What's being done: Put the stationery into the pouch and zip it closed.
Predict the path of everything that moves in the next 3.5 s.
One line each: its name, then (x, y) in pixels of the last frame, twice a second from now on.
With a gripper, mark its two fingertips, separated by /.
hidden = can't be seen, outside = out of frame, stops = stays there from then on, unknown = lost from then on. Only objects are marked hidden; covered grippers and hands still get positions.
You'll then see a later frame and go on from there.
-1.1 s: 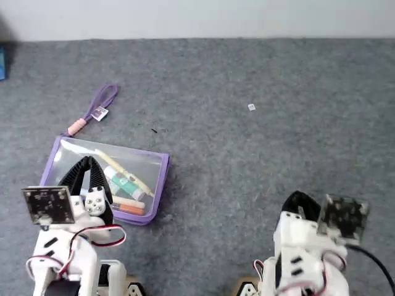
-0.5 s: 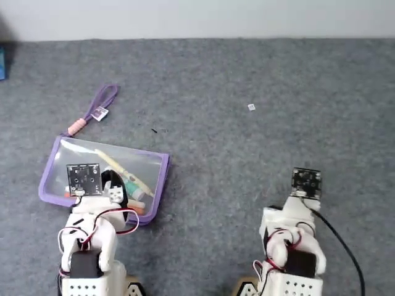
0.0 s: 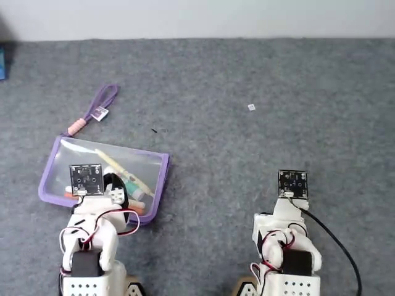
left gripper: (105, 176)/(109, 175) (106, 191)/(110, 191) stops

